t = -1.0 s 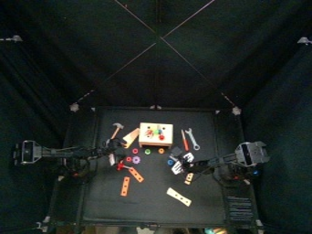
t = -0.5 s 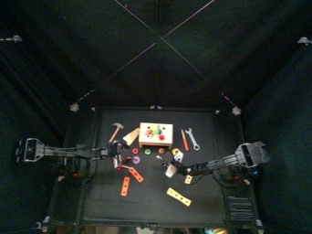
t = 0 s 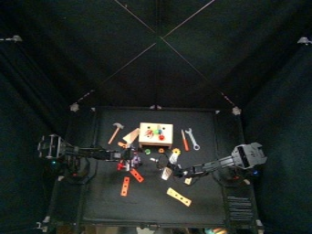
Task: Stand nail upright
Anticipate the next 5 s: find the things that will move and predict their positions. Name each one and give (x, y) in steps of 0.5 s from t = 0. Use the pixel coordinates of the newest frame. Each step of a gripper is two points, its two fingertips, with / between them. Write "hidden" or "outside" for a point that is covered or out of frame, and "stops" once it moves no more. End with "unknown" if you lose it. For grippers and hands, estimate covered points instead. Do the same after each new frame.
left gripper: (142, 157)/(141, 164) (147, 157)/(147, 164) (151, 157)/(150, 165) (153, 159)/(152, 165) (153, 160)/(153, 165) (154, 161)/(153, 164) stops

